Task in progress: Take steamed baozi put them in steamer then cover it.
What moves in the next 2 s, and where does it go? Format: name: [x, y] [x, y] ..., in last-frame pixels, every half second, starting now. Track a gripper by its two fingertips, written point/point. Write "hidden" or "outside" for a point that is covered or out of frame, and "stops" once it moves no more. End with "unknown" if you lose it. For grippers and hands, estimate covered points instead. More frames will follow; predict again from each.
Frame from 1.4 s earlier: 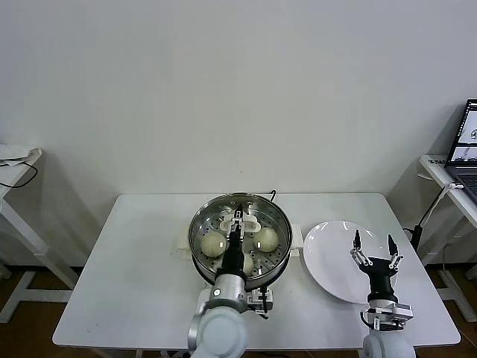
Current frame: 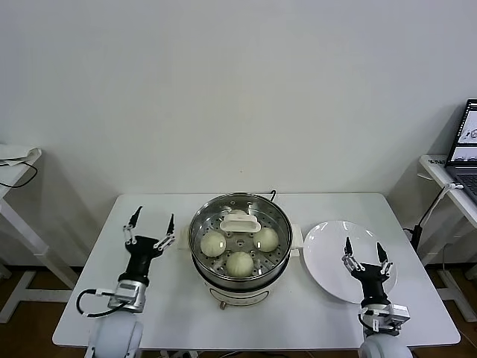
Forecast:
robot's left gripper: [142, 205]/[175, 214] [125, 226]/[158, 231] [124, 236]/[157, 241] stops
robot's right gripper: [382, 243]/[352, 238] [376, 249]/[346, 243] stops

